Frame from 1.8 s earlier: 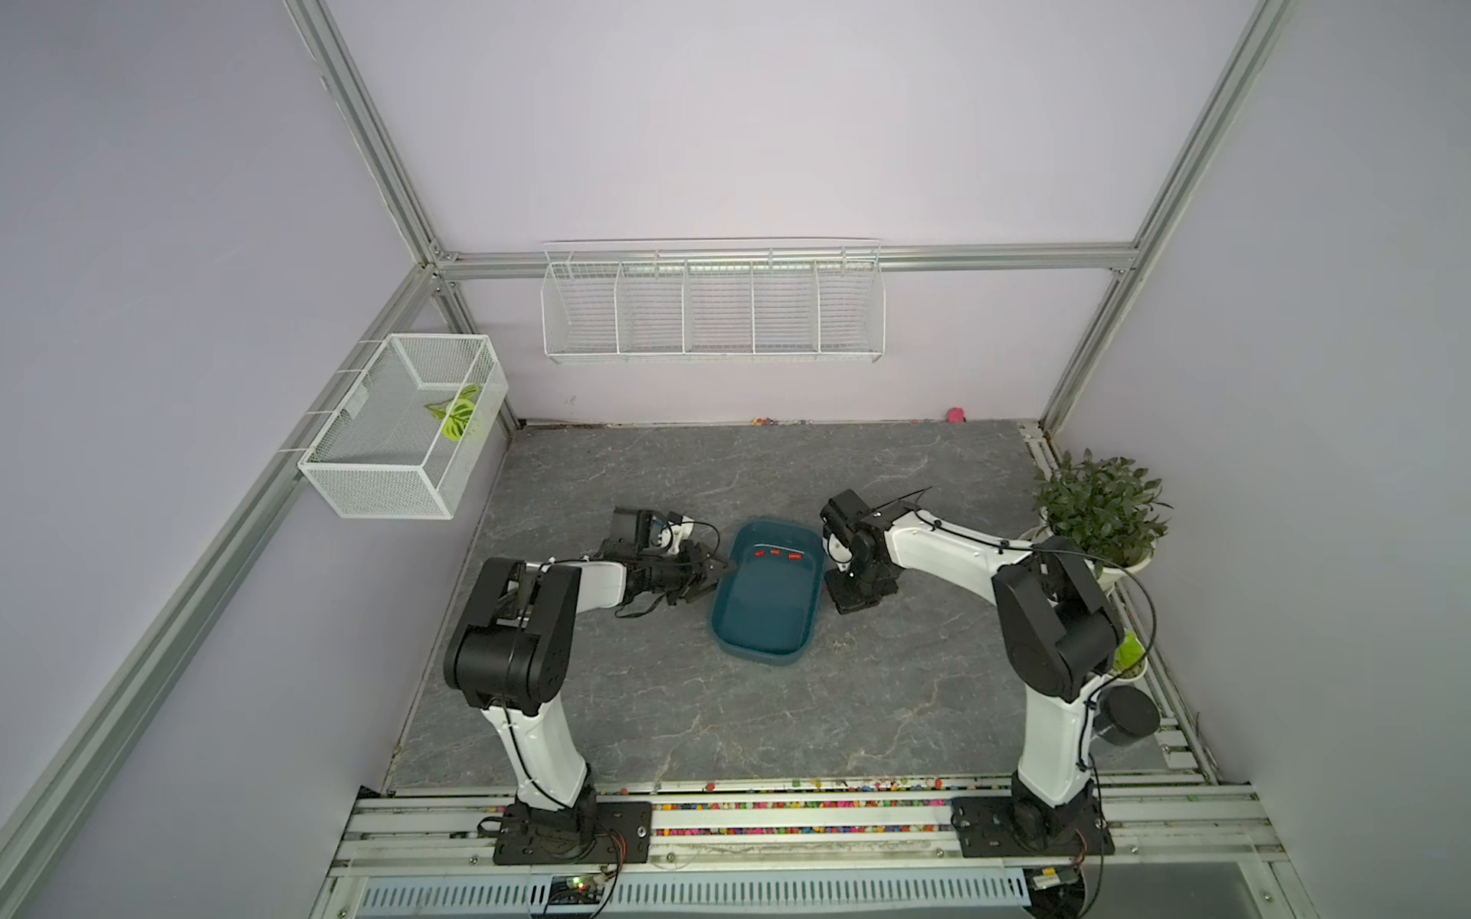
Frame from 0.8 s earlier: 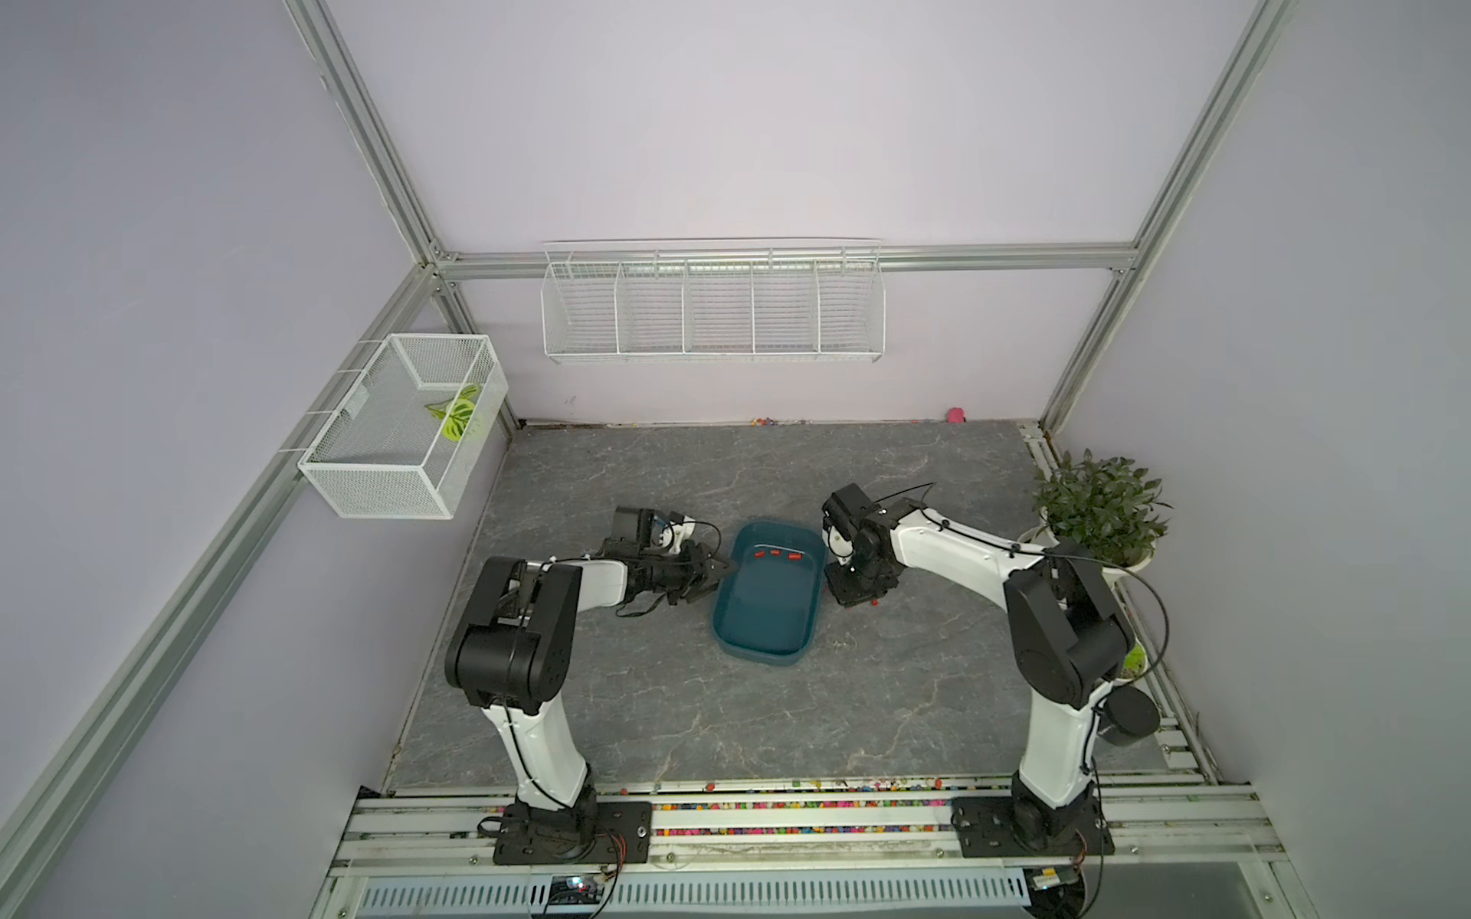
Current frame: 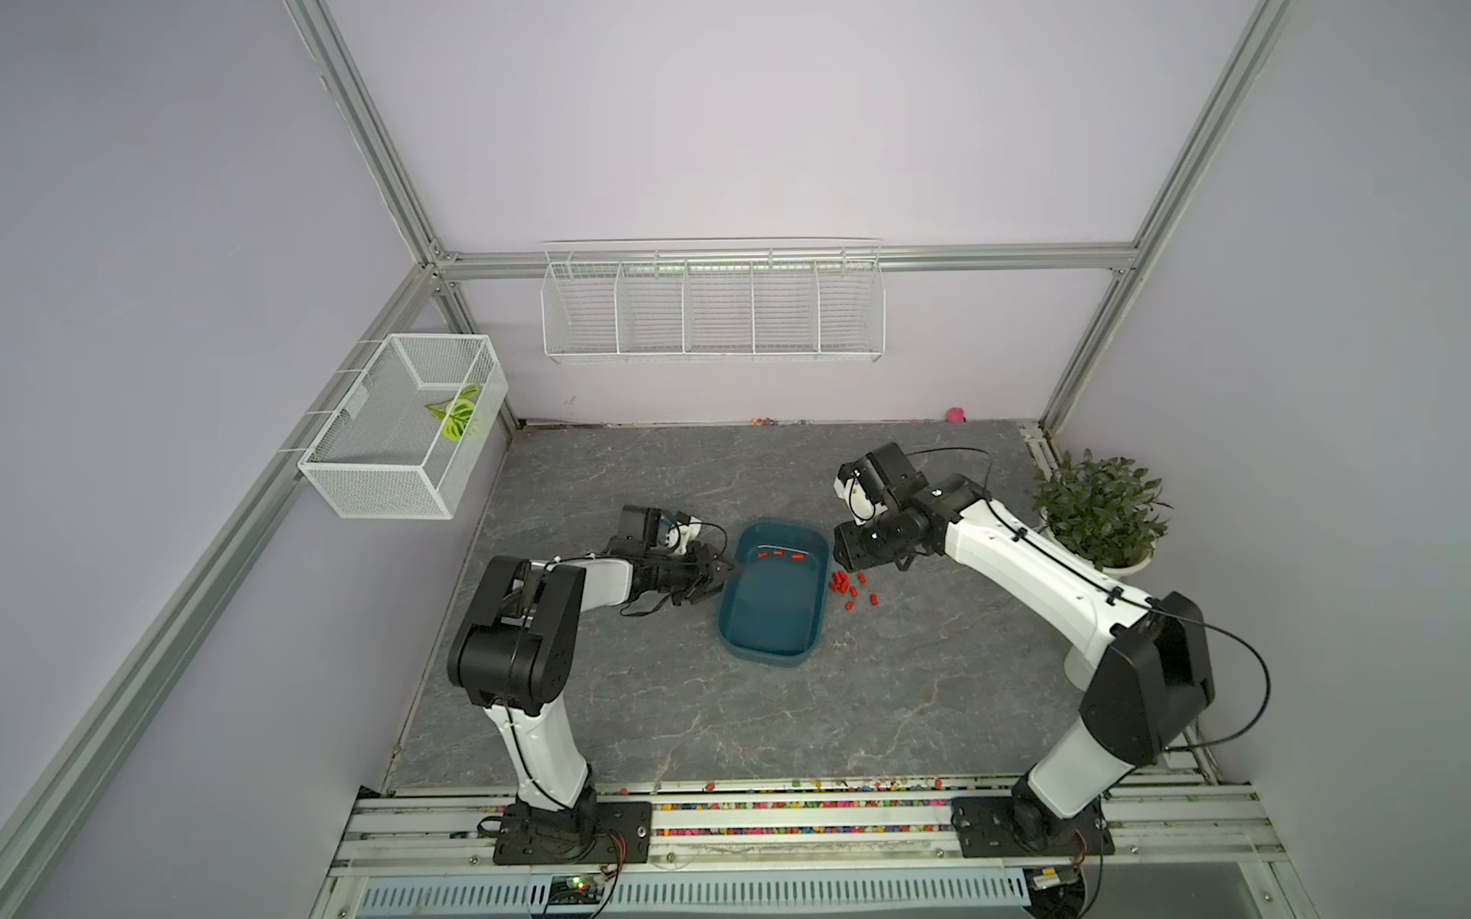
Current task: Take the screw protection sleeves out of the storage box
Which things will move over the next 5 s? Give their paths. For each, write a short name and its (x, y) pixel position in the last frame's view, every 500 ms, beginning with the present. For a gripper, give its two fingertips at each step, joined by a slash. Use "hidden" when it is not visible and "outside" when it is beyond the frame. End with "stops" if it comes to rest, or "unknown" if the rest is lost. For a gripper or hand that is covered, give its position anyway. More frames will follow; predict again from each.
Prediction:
left gripper: (731, 577)/(735, 565) (731, 577)/(735, 565) (729, 581)/(733, 561) (724, 584)/(729, 561) (706, 584)/(708, 563) (696, 577)/(699, 556) stops
right gripper: (846, 563)/(841, 551) (825, 549)/(823, 538) (832, 561)/(830, 549) (823, 561)/(823, 551) (800, 558)/(800, 549) (807, 547)/(804, 538) (783, 536)/(779, 525) (759, 551)/(754, 540) (759, 558)/(753, 547) stops

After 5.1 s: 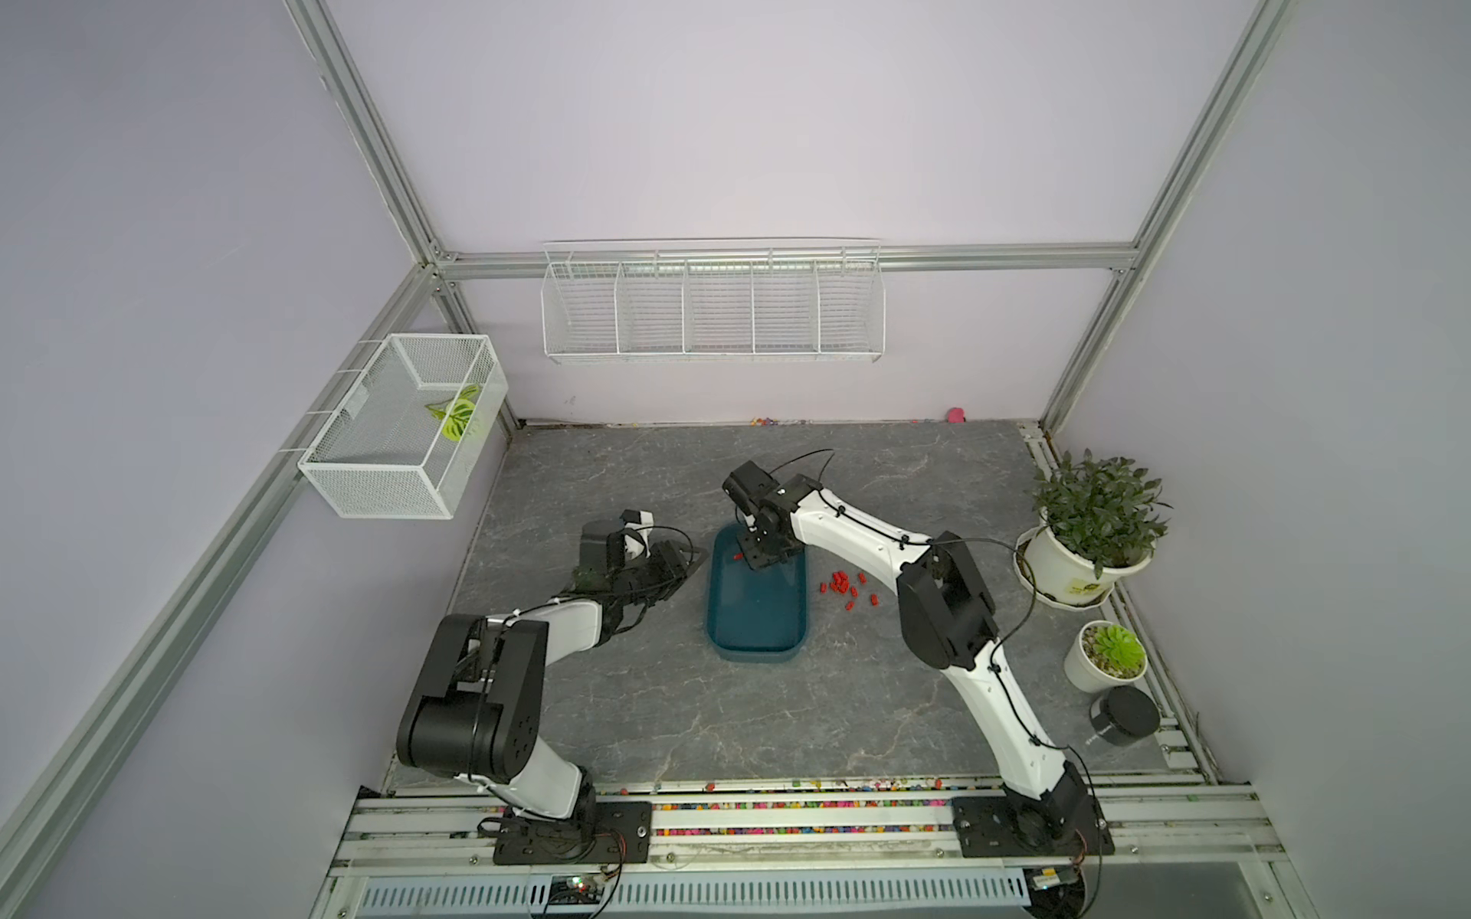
right gripper: (763, 563)/(756, 551) (761, 563)/(754, 551) (765, 570)/(758, 558) (771, 559)/(764, 547) (779, 555)/(778, 545) (787, 554)/(794, 545) (781, 558)/(790, 549) (771, 563)/(781, 554) stops

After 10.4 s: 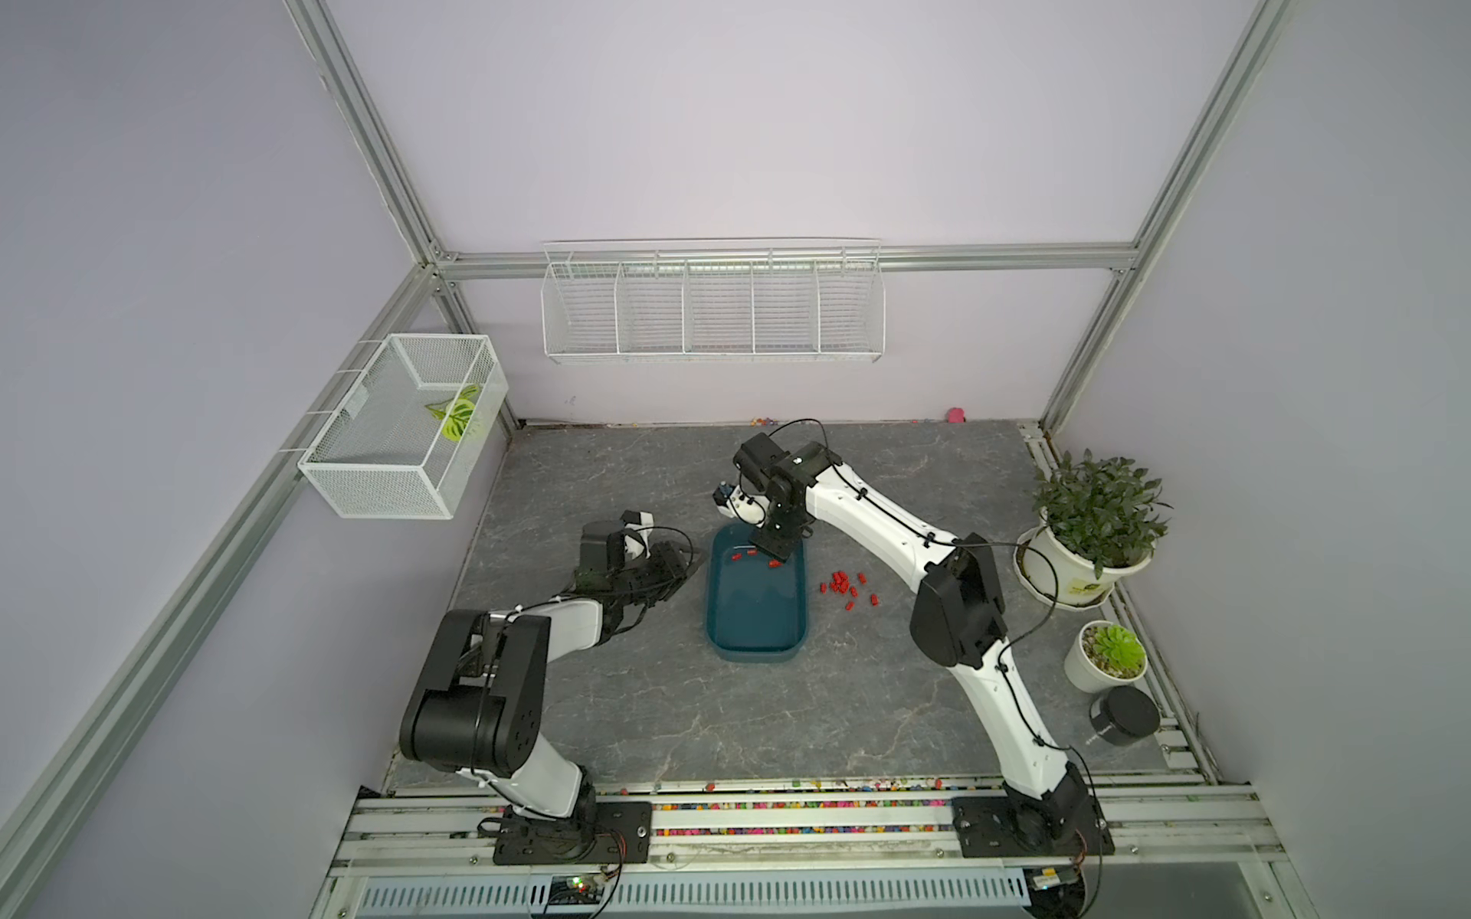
right gripper: (770, 551)/(779, 542) (768, 563)/(777, 554) (768, 567)/(777, 558) (766, 567)/(774, 559) (769, 560)/(774, 555) (773, 544)/(778, 540) (808, 547)/(813, 542) (839, 571)/(844, 567) (830, 590)/(834, 586) (833, 600)/(838, 595) (834, 604)/(842, 597)

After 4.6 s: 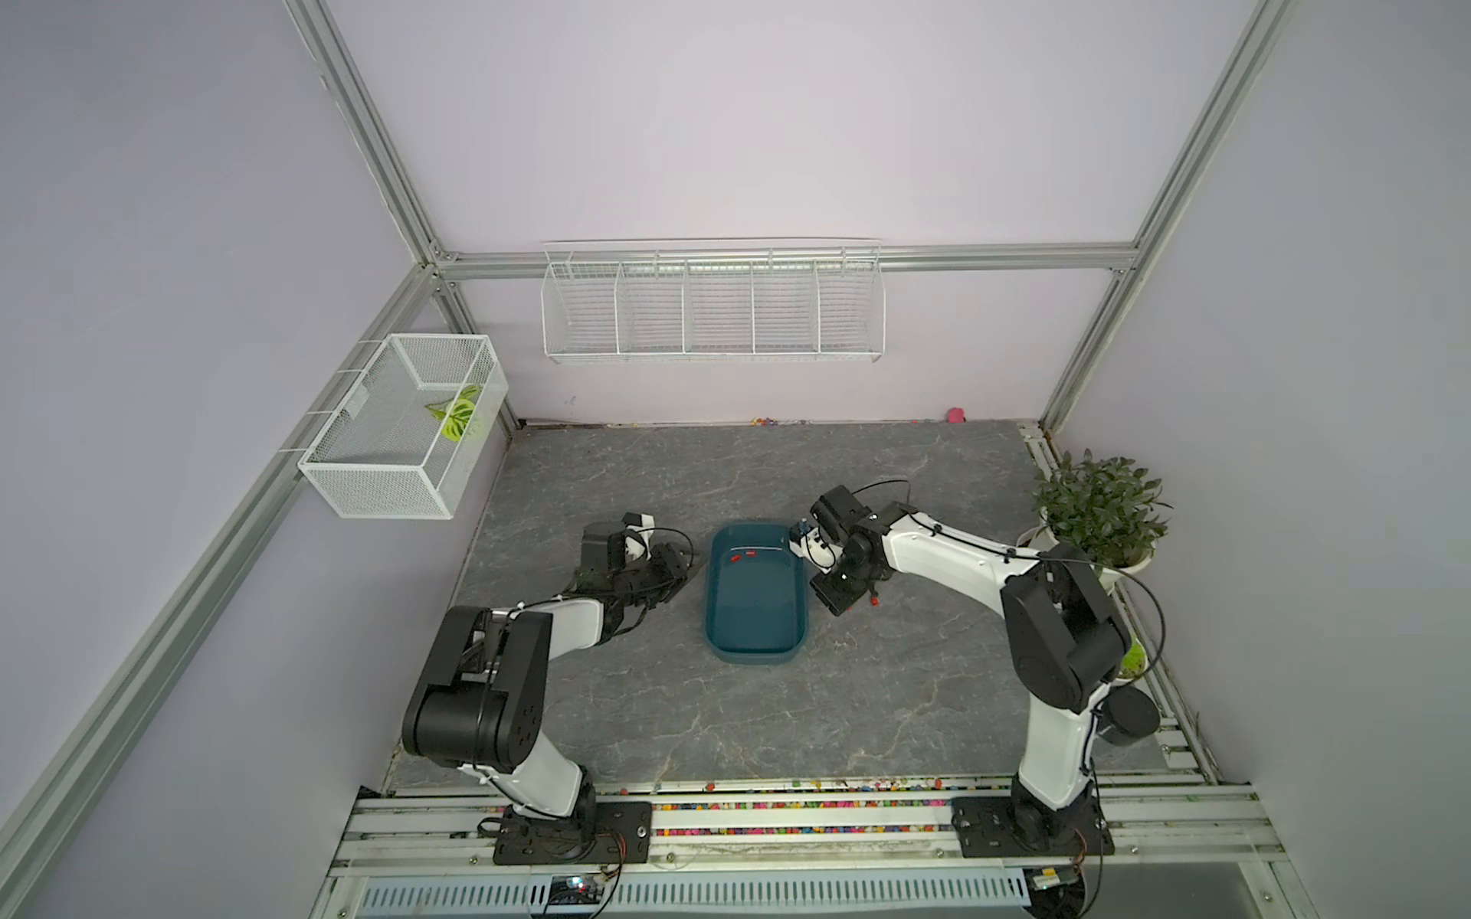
right gripper: (834, 602)/(839, 597) (834, 604)/(843, 597) (835, 602)/(844, 592) (836, 596)/(846, 585) (814, 571)/(818, 558) (773, 552)/(771, 539) (756, 550)/(750, 536) (752, 556)/(745, 542) (745, 560)/(738, 547) stops

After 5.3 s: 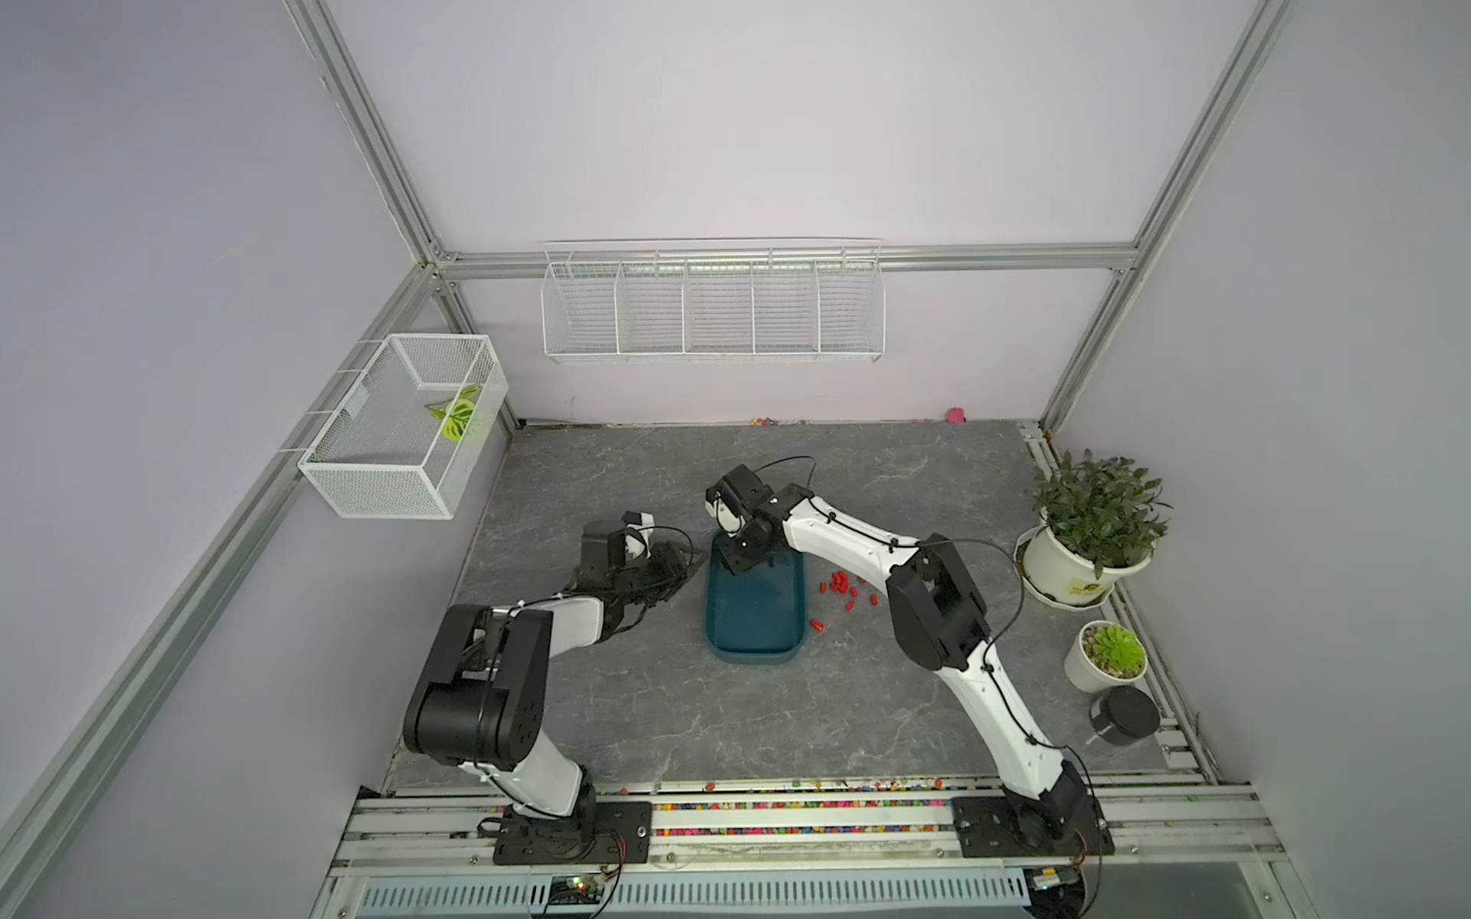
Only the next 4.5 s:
right gripper: (740, 563)/(733, 551) (740, 563)/(733, 551) (740, 561)/(735, 554) (738, 558)/(735, 554) (742, 562)/(739, 557) (777, 548)/(775, 544) (824, 570)/(822, 565) (845, 606)/(842, 602) (848, 617)/(846, 613) (844, 622)/(842, 618)

